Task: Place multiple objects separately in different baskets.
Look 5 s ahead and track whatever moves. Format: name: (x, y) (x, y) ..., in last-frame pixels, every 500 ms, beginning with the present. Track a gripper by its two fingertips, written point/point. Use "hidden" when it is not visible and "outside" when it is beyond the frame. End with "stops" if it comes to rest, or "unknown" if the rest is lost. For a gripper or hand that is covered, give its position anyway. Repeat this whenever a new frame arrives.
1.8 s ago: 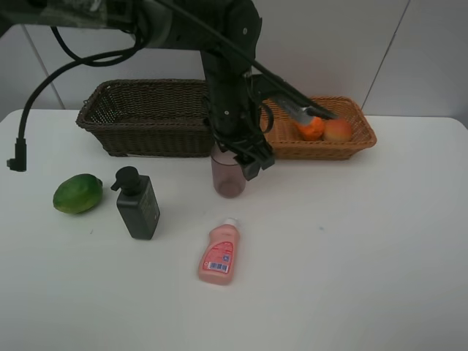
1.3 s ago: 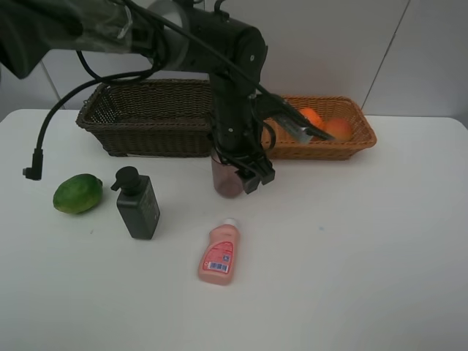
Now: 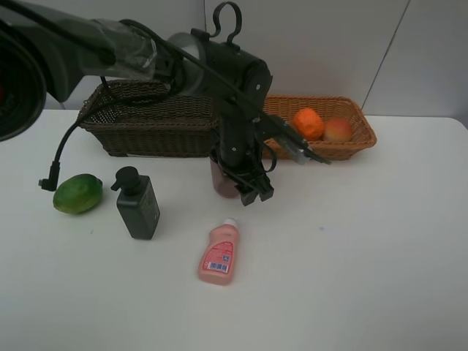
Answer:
translucent purple cup: (227, 173) (227, 172) (228, 172) (228, 172) (231, 170) (241, 155) (243, 117) (197, 80) (146, 75) (114, 91) (110, 100)
black robot gripper: (227, 175)/(246, 205) (233, 178)/(245, 192) (235, 177)/(241, 184) (235, 177)/(241, 184) (238, 176)/(244, 183) (248, 161)/(255, 168) (251, 122)/(257, 130) (207, 84)/(213, 89) (156, 77)/(163, 82) (124, 90)/(131, 95) (118, 100)/(125, 105)

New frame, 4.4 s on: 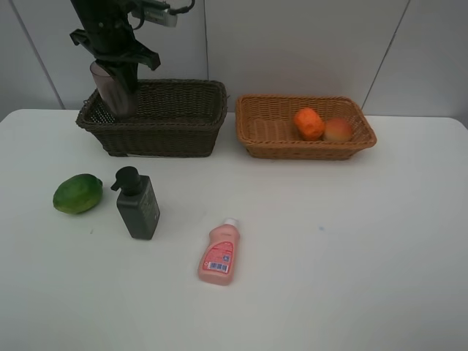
translucent purple cup: (114, 90) (110, 100) (118, 104) (128, 115) (129, 116) (129, 116) (129, 116) (129, 116) hidden hidden hidden
black robot gripper: (125, 89)/(132, 94) (118, 99)/(125, 104) (127, 100)/(133, 105) (121, 97)/(146, 105) (117, 96)/(146, 103) (118, 71)/(151, 81) (138, 71)/(174, 84) (146, 82)/(186, 96) (106, 128)/(156, 139) (88, 172)/(139, 182) (94, 183)/(144, 192)

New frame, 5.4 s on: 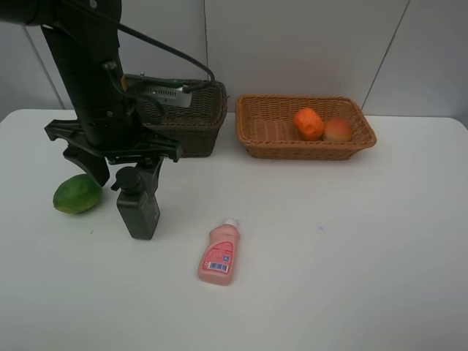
black pump bottle: (137, 203) (137, 203) (137, 203) (137, 203) (137, 203) (137, 203) (138, 203) (140, 203) (139, 202) (139, 200) (144, 170)
black robot gripper: (102, 186)/(152, 195) (104, 188)/(153, 197) (109, 193)/(155, 203) (112, 201)/(157, 210) (116, 204)/(160, 214) (119, 207)/(163, 216) (122, 208)/(159, 215) (124, 208)/(153, 214) (123, 205)/(151, 212) (122, 203)/(149, 210) (127, 172)/(153, 180)

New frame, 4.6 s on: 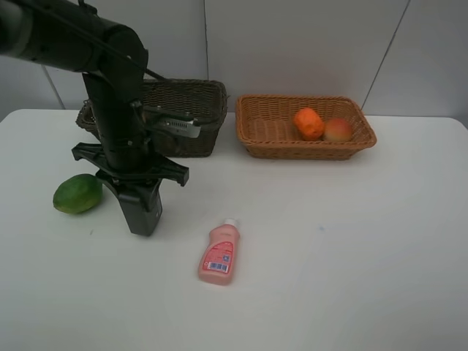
translucent purple cup: hidden hidden hidden (129, 116) (127, 116) (125, 116) (125, 116) (126, 116) (124, 117) (119, 119) (119, 119)
black pump bottle: (139, 200) (146, 159) (153, 118) (160, 77) (154, 84) (148, 93) (146, 101) (152, 107) (155, 108) stops
black robot gripper: (121, 202)/(148, 210) (129, 160)/(155, 168) (136, 118)/(162, 126) (143, 76)/(169, 84) (138, 83)/(163, 90) (133, 93)/(156, 99) (132, 100)/(154, 106) (137, 104)/(160, 110) (137, 99)/(163, 107) (135, 94)/(166, 104) (133, 89)/(164, 99)

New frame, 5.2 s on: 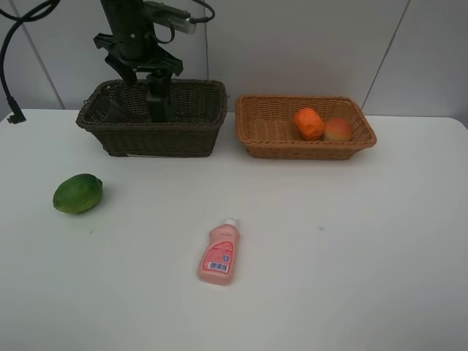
black robot gripper: (132, 86)/(162, 96) (138, 84)/(170, 95) (153, 74)/(188, 84) (195, 77)/(236, 84) (229, 110)/(274, 115) (228, 161)/(276, 170) (206, 209)/(255, 222) (195, 231)/(243, 245) (194, 240)/(242, 254) (200, 246)/(246, 258) (198, 253)/(244, 265)

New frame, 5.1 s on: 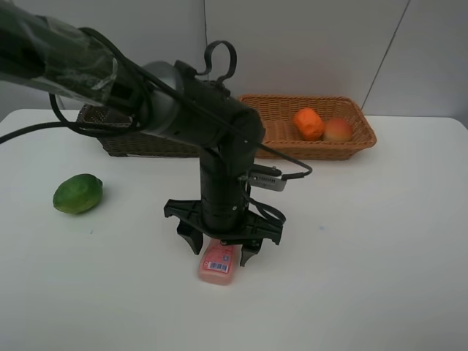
pink bottle with white cap: (219, 253) (219, 253) (219, 253) (219, 253) (219, 253) (218, 253) (216, 252) (219, 245) (235, 219) (240, 181) (217, 127)
black robot gripper: (197, 254)/(242, 267) (200, 253)/(245, 264) (198, 255)/(243, 266) (197, 255)/(241, 266) (197, 254)/(239, 264) (199, 253)/(235, 262) (199, 253)/(232, 262) (202, 246)/(236, 256) (218, 220)/(252, 230) (224, 182)/(259, 192) (203, 127)/(235, 133)

